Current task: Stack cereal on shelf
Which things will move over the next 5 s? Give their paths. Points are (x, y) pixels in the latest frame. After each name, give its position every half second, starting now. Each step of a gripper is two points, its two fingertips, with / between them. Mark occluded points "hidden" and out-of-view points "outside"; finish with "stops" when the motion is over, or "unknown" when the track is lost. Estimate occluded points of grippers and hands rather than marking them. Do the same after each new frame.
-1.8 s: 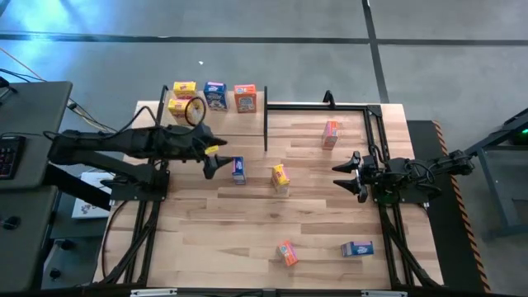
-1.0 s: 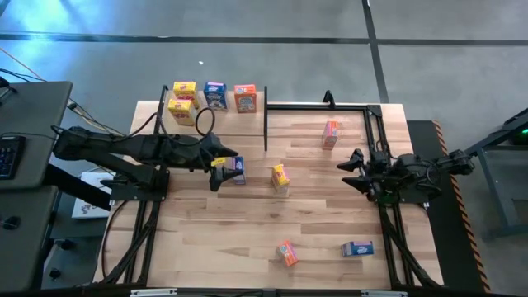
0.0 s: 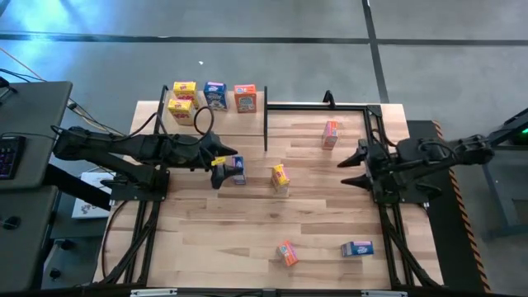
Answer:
blue cereal box: (357, 249) (357, 249) (357, 249) (357, 249) (357, 249) (357, 249) (355, 248) (353, 247) (351, 246) (335, 232) (315, 206)
robot's right gripper: (340, 182)/(336, 168) (338, 200)/(335, 186) (344, 230)/(343, 215) (358, 244)/(359, 229) (362, 255)/(364, 240) (362, 259)/(364, 244) (361, 258)/(363, 243) (361, 255)/(362, 247) (353, 251)/(355, 244) (341, 238)/(343, 231) (324, 207)/(327, 200)

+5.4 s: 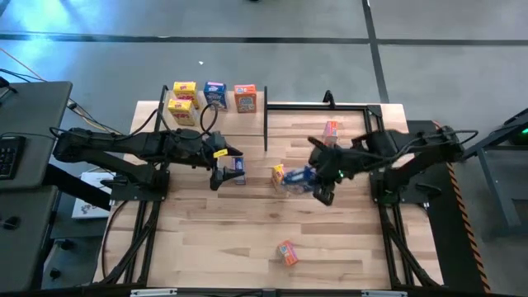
blue cereal box: (299, 181) (284, 181) (270, 181) (256, 179) (249, 174) stops
robot's left gripper: (243, 155)/(245, 173) (243, 161)/(243, 179) (240, 166)/(240, 183) (241, 167)/(240, 185) (243, 167)/(242, 185) (243, 167)/(242, 185) (243, 170)/(242, 182) (245, 170)/(244, 182) (248, 166)/(246, 179) (250, 165)/(249, 177) (252, 167)/(251, 178)
robot's right gripper: (308, 184)/(311, 177) (294, 173)/(296, 166) (282, 185)/(283, 179) (265, 182)/(266, 176) (258, 177)/(259, 171) stops

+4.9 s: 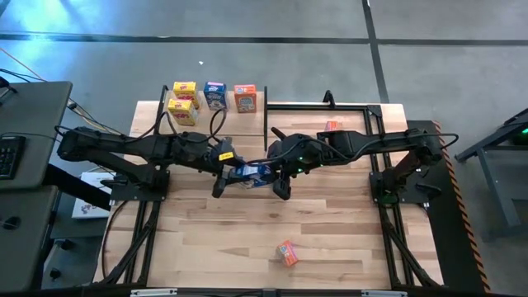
blue cereal box: (252, 174) (252, 174) (253, 174) (254, 173) (255, 172) (256, 172) (256, 172) (252, 163) (248, 153) (233, 142) (226, 133)
robot's left gripper: (252, 167)/(251, 178) (252, 167)/(251, 178) (252, 167)/(251, 178) (251, 167)/(250, 177) (251, 166)/(250, 177) (251, 166)/(250, 177) (251, 166)/(250, 177) (251, 156)/(252, 167) (241, 147)/(244, 157) (226, 136)/(230, 146) (221, 130)/(225, 138)
robot's right gripper: (261, 178)/(262, 171) (261, 178)/(262, 171) (261, 181)/(263, 167) (282, 179)/(281, 162) (313, 177)/(309, 161) (328, 185)/(322, 170) (332, 189)/(326, 175) (336, 191)/(330, 178) stops

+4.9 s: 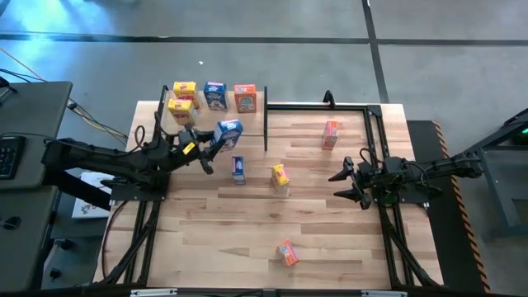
blue cereal box: (227, 135) (223, 124) (224, 120) (226, 117) (226, 116) (224, 116) (216, 121) stops
robot's left gripper: (222, 132)/(226, 140) (218, 121)/(224, 129) (221, 115)/(227, 122) (223, 114)/(228, 121) (221, 113)/(227, 120) (220, 113)/(227, 121) (216, 112)/(224, 121) (211, 110)/(219, 119) (202, 104)/(210, 114) (210, 125)/(215, 138) (219, 137)/(226, 149)

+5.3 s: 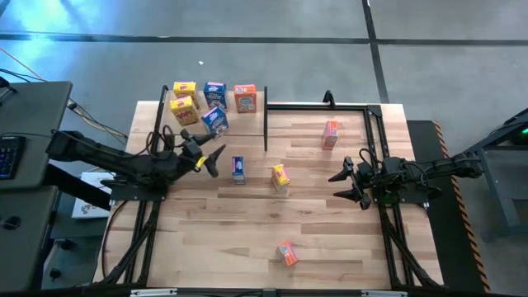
blue cereal box: (215, 123) (214, 123) (214, 122) (214, 119) (214, 116) stops
robot's left gripper: (218, 135)/(226, 145) (214, 128)/(223, 137) (215, 129)/(224, 137) (216, 131)/(226, 139) (214, 125)/(224, 132) (216, 126)/(226, 133) (217, 124)/(227, 131) (217, 121)/(227, 127) (218, 123)/(228, 129) (203, 125)/(213, 133) (183, 125)/(196, 131)

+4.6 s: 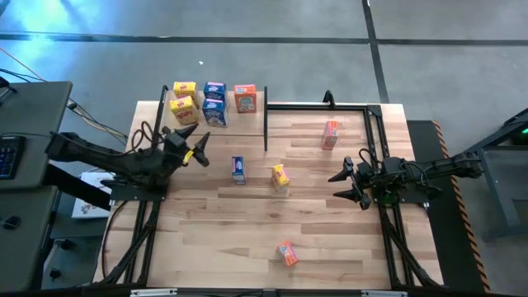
robot's left gripper: (199, 124)/(210, 132) (184, 126)/(196, 133) (181, 123)/(194, 129) (176, 117)/(189, 121) (172, 115)/(186, 117) (168, 112)/(182, 113) (169, 108)/(182, 109) (168, 107)/(182, 109) (165, 108)/(179, 110) (165, 108)/(179, 110) (169, 112)/(183, 115)

